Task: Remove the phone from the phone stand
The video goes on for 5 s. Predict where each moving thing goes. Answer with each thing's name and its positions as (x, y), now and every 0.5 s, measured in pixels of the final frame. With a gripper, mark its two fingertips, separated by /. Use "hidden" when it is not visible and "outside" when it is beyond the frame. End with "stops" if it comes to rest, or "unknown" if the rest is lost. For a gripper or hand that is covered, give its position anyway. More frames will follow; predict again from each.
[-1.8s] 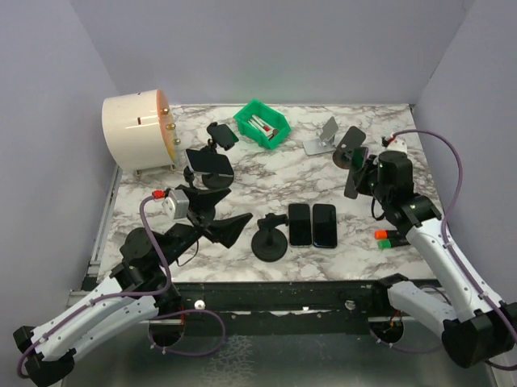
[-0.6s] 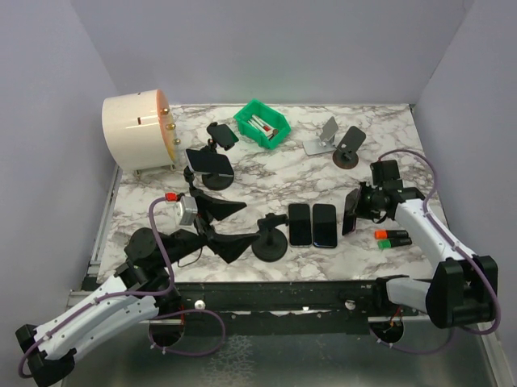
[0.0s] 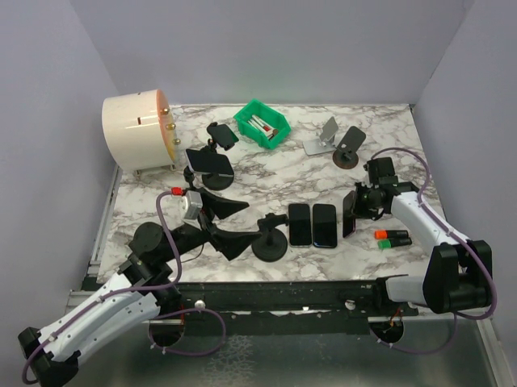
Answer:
robot's right gripper: (349, 216)/(350, 216) (347, 218)/(348, 218) (344, 218)/(349, 219) (347, 218)/(353, 219) (348, 215)/(355, 217) (349, 214)/(358, 217) (353, 220)/(366, 224) (358, 192)/(371, 198) (351, 196)/(369, 208) (355, 196)/(370, 207) (356, 199)/(366, 206)

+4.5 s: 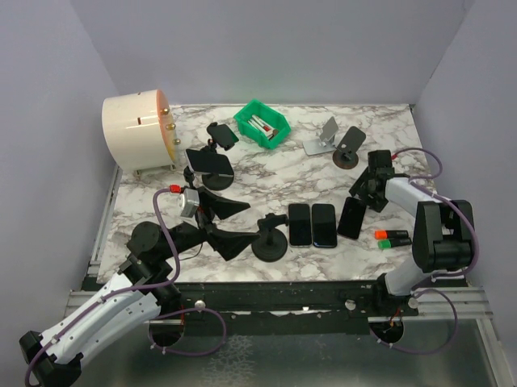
black round-base phone stand: (270, 238) (270, 238) (270, 238) (270, 238) (270, 238) (270, 238) (270, 238) (270, 238) (270, 238) (272, 232) (284, 208)
robot's right gripper: (355, 196)/(370, 207) (356, 199)/(366, 206) (348, 199)/(358, 205) (346, 200)/(355, 206) (347, 204)/(356, 209) (346, 200)/(358, 207) (318, 191)/(335, 184) (297, 218)/(307, 205) (275, 222)/(288, 209) (281, 215)/(283, 214) (296, 179)/(299, 178)

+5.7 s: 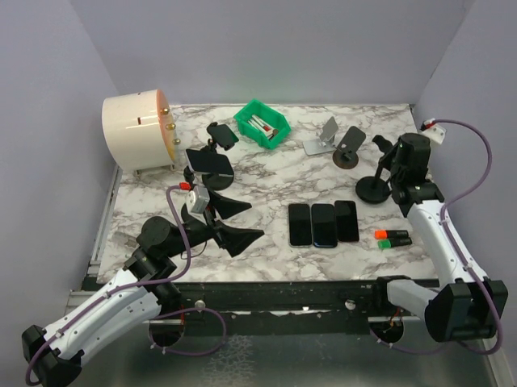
black round-base phone stand: (376, 174) (381, 155) (376, 153) stops
robot's left gripper: (252, 205)/(264, 230) (252, 205)/(263, 230) (252, 205)/(264, 230) (252, 205)/(264, 230) (252, 205)/(264, 230) (243, 198)/(259, 217) (228, 191)/(251, 198) (210, 181)/(239, 183) (200, 154)/(234, 155) (177, 179)/(206, 169) (191, 177)/(216, 169)
robot's right gripper: (390, 150)/(394, 153) (397, 134)/(401, 137) (392, 132)/(396, 135) (390, 132)/(397, 138) (384, 129)/(403, 144) (367, 101)/(392, 114) (283, 173)/(307, 165) (298, 201)/(319, 205) (299, 200)/(319, 203) (298, 199)/(318, 198) (298, 199)/(318, 197)

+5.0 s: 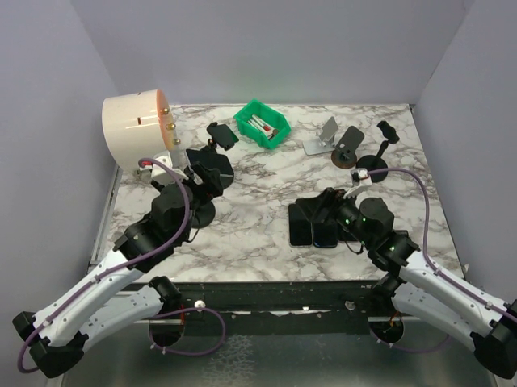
black phone with silver edge: (209, 162) (209, 162) (209, 162) (208, 167) (212, 174) (216, 176) (230, 180) (249, 179) (255, 181) (259, 186) (259, 189)
black round-base phone stand: (201, 195) (201, 195) (201, 195) (201, 196) (204, 198) (206, 200) (222, 205) (239, 204) (244, 203) stops
robot's left gripper: (191, 178)/(216, 169) (193, 168)/(205, 162) (197, 168)/(204, 165) (195, 169)/(197, 168) (201, 175)/(202, 175) (205, 175)/(205, 175) (217, 172)/(217, 172) (239, 170)/(239, 170) (245, 171)/(245, 171) (241, 171)/(246, 172) (231, 165)/(248, 172)
robot's right gripper: (298, 199)/(318, 197) (299, 199)/(318, 196) (302, 199)/(321, 196) (303, 201)/(323, 197) (303, 200)/(324, 194) (302, 201)/(322, 193) (302, 200)/(322, 191) (302, 202)/(321, 187) (299, 207)/(317, 191) (297, 211)/(313, 193) (297, 211)/(313, 193)

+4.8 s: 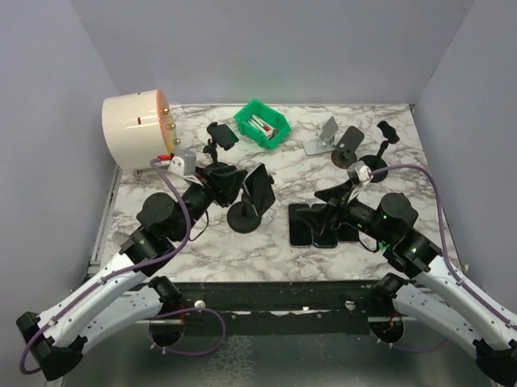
black phone with silver edge: (259, 189) (259, 189) (259, 189) (262, 191) (263, 190) (265, 189) (267, 190) (271, 197) (273, 201) stops
black round-base phone stand: (247, 206) (247, 206) (247, 206) (248, 206) (250, 206) (256, 207) (260, 210) (261, 214) stops
robot's left gripper: (236, 166)/(246, 170) (225, 170)/(248, 184) (249, 182)/(262, 192) (260, 183)/(262, 184) (263, 180)/(263, 181) (264, 178)/(264, 179) (263, 180)/(264, 180) (261, 179)/(266, 182) (254, 171)/(264, 180) (206, 164)/(232, 178) (192, 179)/(220, 186)
robot's right gripper: (297, 211)/(313, 193) (296, 211)/(312, 193) (289, 210)/(302, 195) (290, 213)/(302, 196) (288, 217)/(301, 200) (293, 215)/(306, 196) (295, 215)/(308, 196) (296, 214)/(310, 195) (296, 208)/(311, 190) (291, 180)/(312, 162) (275, 184)/(298, 166)

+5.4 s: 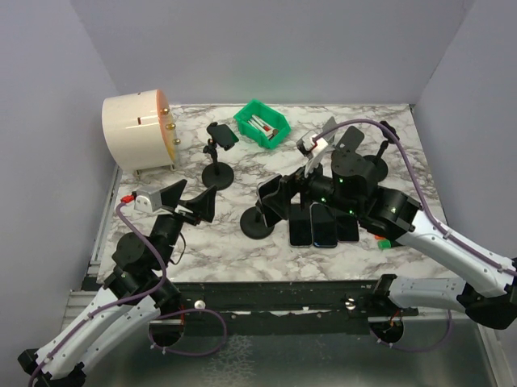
robot's left gripper: (187, 179)/(215, 185) (187, 179)/(215, 185) (187, 180)/(216, 186) (187, 180)/(216, 186) (187, 180)/(216, 186) (193, 181)/(221, 189) (227, 190)/(248, 209) (252, 201)/(267, 218) (257, 199)/(270, 213) (262, 200)/(270, 208) (264, 202)/(267, 205)
robot's right gripper: (264, 197)/(287, 178) (257, 198)/(280, 178) (253, 200)/(279, 181) (252, 197)/(279, 179) (253, 197)/(280, 180) (256, 196)/(279, 182) stops

